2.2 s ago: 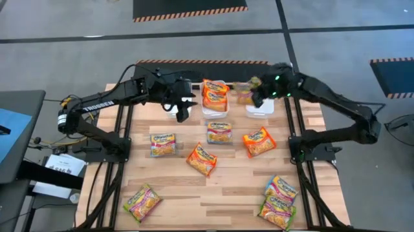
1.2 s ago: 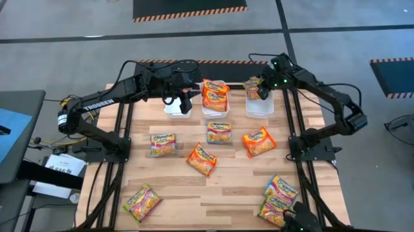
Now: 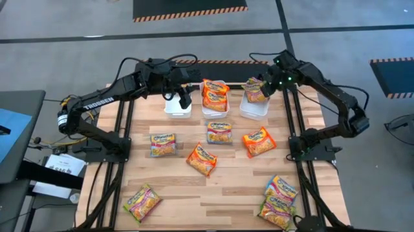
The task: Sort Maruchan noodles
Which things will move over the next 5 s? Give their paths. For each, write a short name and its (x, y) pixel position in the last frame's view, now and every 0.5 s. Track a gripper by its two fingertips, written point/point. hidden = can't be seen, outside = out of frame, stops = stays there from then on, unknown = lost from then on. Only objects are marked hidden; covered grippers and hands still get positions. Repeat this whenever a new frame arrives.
robot's left gripper: (195, 80)/(198, 86) (195, 80)/(198, 86) (195, 80)/(198, 86) (195, 80)/(198, 86) (192, 86)/(194, 91) (182, 106)/(183, 111) (182, 115)/(183, 121) (182, 116)/(183, 121) (180, 118)/(181, 123) (179, 126)/(180, 131) (179, 126)/(180, 131)
robot's right gripper: (262, 91)/(269, 88) (259, 101)/(266, 98) (259, 102)/(266, 99) (263, 99)/(269, 96) (255, 102)/(260, 99) (251, 126)/(256, 122) (264, 158)/(270, 153) (277, 179)/(282, 171) (279, 178)/(284, 170) (277, 178)/(282, 173) (277, 178)/(284, 173)

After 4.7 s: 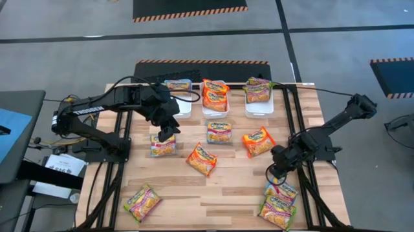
blue Maruchan noodle packet: (281, 191) (281, 191) (285, 195) (282, 191) (279, 187) (270, 179) (253, 160) (244, 135) (236, 110) (231, 97) (231, 96)
robot's left gripper: (179, 126)/(180, 131) (179, 126)/(180, 131) (180, 126)/(180, 131) (180, 126)/(180, 131) (179, 122)/(181, 128) (179, 123)/(180, 128) (183, 122)/(183, 127) (182, 114)/(183, 119) (180, 105)/(183, 108) (194, 99)/(198, 100) (213, 89)/(215, 91)
robot's right gripper: (277, 178)/(284, 173) (276, 178)/(283, 174) (275, 184)/(282, 179) (275, 184)/(279, 182) (275, 180)/(275, 180) (265, 166)/(266, 166) (244, 144)/(244, 143) (234, 121)/(235, 121) (233, 98)/(233, 98) (225, 85)/(225, 84) (224, 85)/(224, 84)

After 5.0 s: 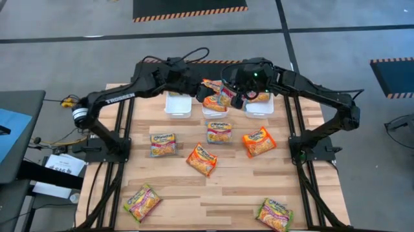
blue Maruchan noodle packet: (231, 96) (232, 99) (232, 103) (229, 106) (227, 106) (224, 104) (209, 94) (193, 84) (185, 82) (181, 85) (178, 87)
robot's left gripper: (213, 89)/(215, 91) (219, 89)/(222, 91) (221, 90)/(222, 93) (219, 97)/(221, 100) (220, 99)/(220, 100) (218, 97)/(218, 97) (200, 86)/(200, 86) (179, 75)/(179, 75) (175, 81)/(175, 81) (166, 84)/(166, 84) (171, 87)/(171, 87)
robot's right gripper: (224, 85)/(224, 84) (225, 87)/(225, 86) (222, 90)/(222, 90) (219, 93)/(219, 92) (218, 93)/(219, 91) (217, 93)/(220, 84) (226, 77)/(230, 66) (233, 73)/(237, 62) (234, 69)/(239, 59) stops

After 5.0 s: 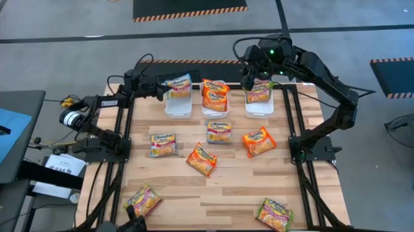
blue Maruchan noodle packet: (178, 87) (179, 91) (179, 93) stops
robot's left gripper: (171, 87)/(171, 87) (170, 90)/(171, 91) (172, 90)/(174, 90) (173, 87)/(175, 87) (172, 90)/(175, 90) (171, 85)/(173, 86) (181, 88)/(183, 89) (179, 98)/(182, 101) (181, 103)/(184, 106) (179, 105)/(182, 108) (182, 101)/(185, 104)

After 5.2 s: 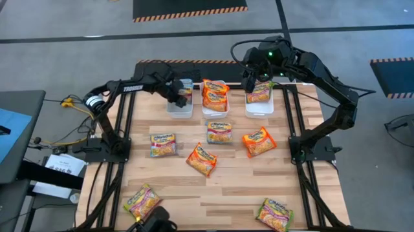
robot's left gripper: (183, 102)/(186, 104) (178, 98)/(181, 100) (179, 106)/(181, 110) (181, 120)/(182, 124) (180, 132)/(180, 137) (178, 141)/(178, 146) (178, 145)/(178, 150) (177, 148)/(178, 152) stops
robot's right gripper: (235, 73)/(240, 64) (238, 77)/(243, 67) (248, 108)/(250, 99) (253, 140)/(257, 132) (262, 168)/(268, 160) (274, 184)/(280, 175) (283, 196)/(287, 186) (284, 210)/(286, 200) (281, 212)/(283, 202) (278, 209)/(281, 201) (273, 207)/(274, 205)

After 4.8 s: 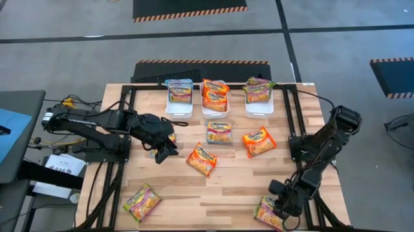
green Maruchan noodle packet: (272, 214) (264, 210) (254, 194) (247, 162) (242, 119) (258, 92) (259, 94) (259, 97) stops
robot's left gripper: (177, 148)/(178, 153) (175, 149)/(176, 154) (173, 147)/(173, 153) (176, 133)/(176, 138) (175, 116)/(177, 120) (172, 106)/(175, 110) (169, 101)/(173, 105) (169, 101)/(173, 104) (168, 100)/(172, 103) (170, 102)/(174, 105) (182, 104)/(185, 107)
robot's right gripper: (275, 208)/(278, 202) (268, 204)/(268, 204) (259, 194)/(259, 194) (252, 166)/(252, 166) (247, 119)/(247, 119) (261, 88)/(261, 88) (261, 90)/(261, 90) (259, 93)/(259, 93) (260, 95)/(261, 91) (261, 94)/(263, 88) (255, 96)/(258, 90)

